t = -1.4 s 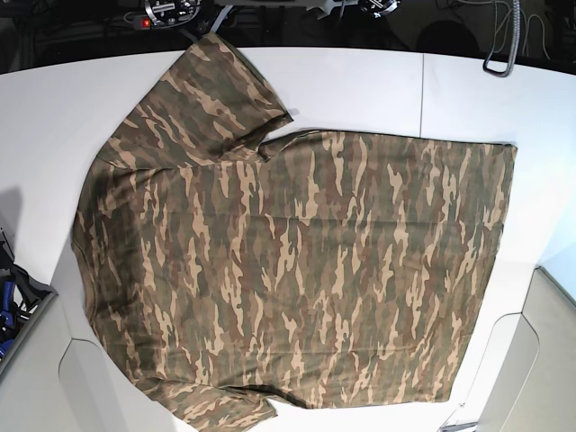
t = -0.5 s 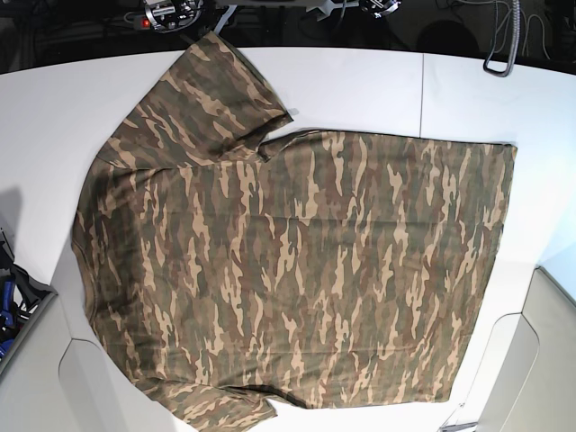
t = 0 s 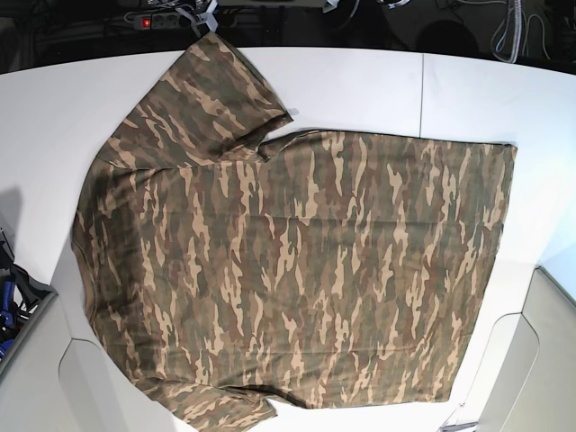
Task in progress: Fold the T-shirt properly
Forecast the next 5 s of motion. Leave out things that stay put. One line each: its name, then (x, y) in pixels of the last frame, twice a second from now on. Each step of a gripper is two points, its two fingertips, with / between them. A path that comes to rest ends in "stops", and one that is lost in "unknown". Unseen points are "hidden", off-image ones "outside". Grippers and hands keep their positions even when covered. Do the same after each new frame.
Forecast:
camouflage T-shirt: (277, 253) (277, 253) (277, 253) (277, 253) (277, 253) (277, 253) (277, 254) (277, 254) (276, 255) (276, 255) (275, 266)
robot's left gripper: outside outside outside (442, 11)/(430, 6) (495, 68)/(467, 57) (513, 110)/(485, 98) (551, 153)/(522, 149) (544, 163)/(520, 167) (510, 160)/(486, 162) (497, 159)/(495, 159) (502, 186)/(501, 186)
robot's right gripper: outside outside outside (149, 48)/(141, 51) (147, 84)/(127, 87) (196, 90)/(178, 92) (190, 94)/(189, 94) (191, 94)/(191, 94) (191, 94)/(191, 94) (190, 95)/(190, 95) (150, 132)/(149, 132)

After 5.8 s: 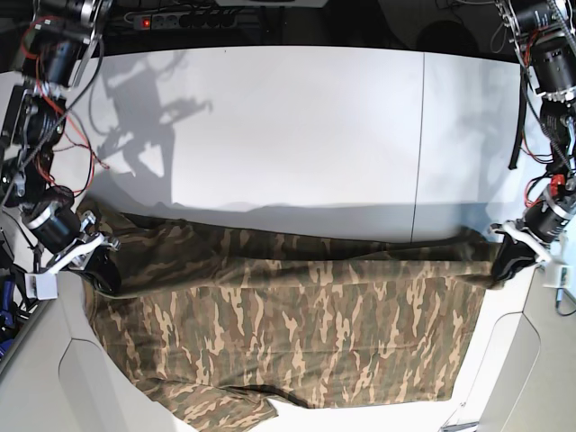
camouflage T-shirt: (275, 317) (275, 320) (272, 321) (272, 321) (272, 321) (272, 321) (272, 321) (274, 321) (271, 306) (268, 270) (266, 229)
robot's left gripper: (500, 283)/(498, 283) (490, 323)/(488, 324) (488, 320)/(467, 322) (508, 269)/(480, 278) (513, 253)/(486, 265) (498, 261)/(472, 275) (492, 279)/(479, 287) (476, 278)/(475, 278) (491, 268)/(490, 269) (508, 236)/(506, 236) (499, 178)/(498, 178)
robot's right gripper: (114, 287)/(113, 287) (124, 330)/(123, 330) (141, 283)/(122, 279) (71, 262)/(56, 250) (70, 244)/(53, 226) (103, 262)/(86, 245) (109, 250)/(108, 249) (114, 251)/(114, 251) (100, 233)/(100, 233) (86, 191)/(85, 191) (78, 147)/(77, 147)

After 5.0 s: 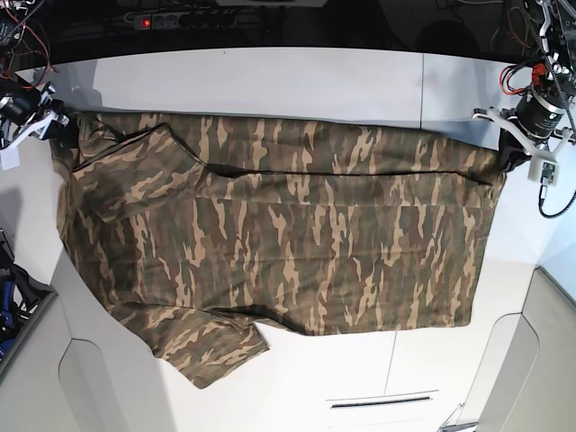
camouflage T-shirt: (266, 229) (264, 207) (260, 197) stops
robot's left gripper: (499, 178)/(498, 178) (497, 137)/(495, 136) (489, 120)/(487, 120) (497, 115)/(475, 109) (552, 159)/(530, 157) (552, 216)/(532, 217) (514, 257)/(491, 260) (486, 269)/(465, 275) (470, 280)/(448, 287) (454, 284)/(447, 286) (453, 286)/(451, 287)
robot's right gripper: (78, 147)/(77, 147) (68, 125)/(67, 125) (59, 123)/(58, 123) (59, 132)/(43, 129) outside (24, 291)/(5, 285) (60, 267)/(44, 258) (94, 272)/(77, 262) (111, 275)/(94, 266) (118, 274)/(108, 268) (114, 268)/(113, 267)

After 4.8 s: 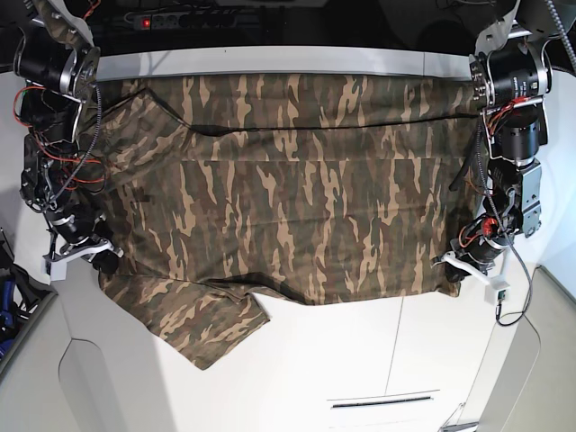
camouflage T-shirt: (259, 195) (259, 193) (257, 182) (254, 167) (254, 167) (254, 167) (254, 166) (255, 166) (256, 164) (259, 149) (261, 140)
robot's left gripper: (452, 285)/(451, 285) (449, 286)/(448, 286) (459, 282)/(457, 282) (460, 244)/(458, 243) (460, 243)/(458, 243) (459, 243)/(458, 242) (459, 243)/(458, 242) (459, 243)/(458, 242) (466, 246)/(464, 245) (467, 230)/(465, 229) (468, 203)/(466, 202)
robot's right gripper: (115, 268)/(113, 267) (112, 265)/(111, 264) (84, 272)/(82, 272) (82, 230)/(81, 230) (71, 269)/(54, 263) (117, 297)/(92, 288) (170, 288)/(144, 282) (168, 277)/(167, 277) (139, 271)/(138, 271) (113, 230)/(112, 230) (109, 194)/(108, 194)

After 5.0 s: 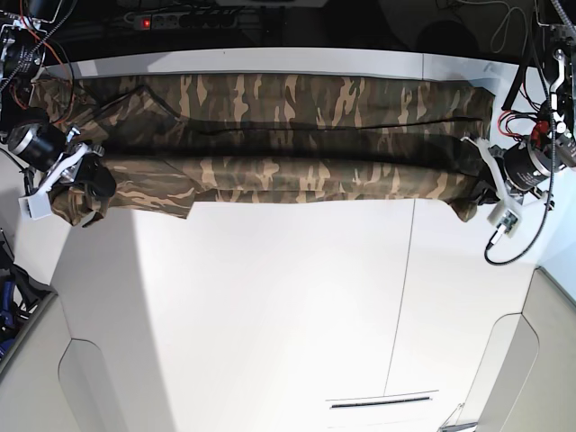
camouflage T-shirt: (261, 140) (262, 132) (263, 129) (263, 129) (263, 129) (263, 129) (263, 129) (263, 129) (264, 130) (264, 132) (257, 133)
robot's left gripper: (468, 203)/(466, 202) (480, 183)/(478, 181) (480, 170)/(461, 159) (527, 194)/(500, 187) (516, 178)/(485, 172) (516, 163)/(486, 160) (516, 163)/(486, 159) (510, 149)/(483, 149) (482, 140)/(457, 137) (472, 144)/(469, 144) (481, 168)/(478, 168)
robot's right gripper: (109, 194)/(108, 194) (109, 157)/(108, 157) (121, 137)/(102, 138) (81, 168)/(81, 168) (110, 155)/(110, 155) (119, 157)/(119, 157) (119, 157)/(119, 157) (119, 157)/(119, 157) (119, 157)/(119, 157) (121, 160)/(121, 160) (107, 179)/(107, 179)

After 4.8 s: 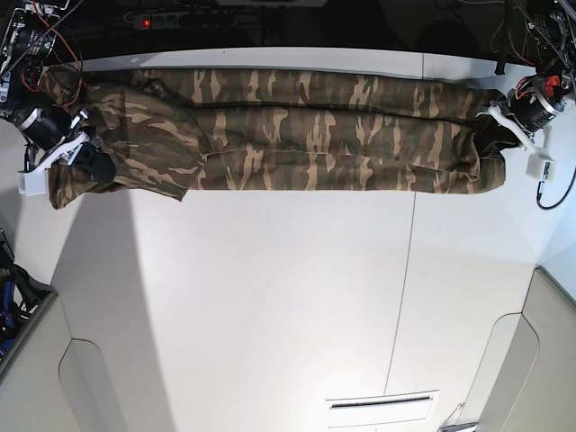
camouflage T-shirt: (265, 132) (245, 135) (227, 137) (216, 136) (208, 135) (208, 134) (208, 134) (209, 134) (211, 134) (203, 135) (177, 140)
robot's left gripper: (480, 158)/(477, 157) (455, 186)/(452, 184) (372, 162)/(370, 159) (310, 167)/(307, 165) (277, 165)/(249, 138) (255, 166)/(227, 138) (259, 165)/(230, 137) (259, 165)/(230, 137) (260, 160)/(232, 132) (325, 190)/(293, 170) (379, 162)/(347, 149)
robot's right gripper: (109, 180)/(109, 180) (107, 179)/(107, 179) (107, 179)/(107, 179) (107, 179)/(107, 179) (109, 179)/(101, 177) (59, 188)/(39, 183) (60, 157)/(40, 147) (69, 156)/(51, 146) (93, 156)/(74, 148) (86, 148)/(84, 147) (38, 163)/(36, 163)

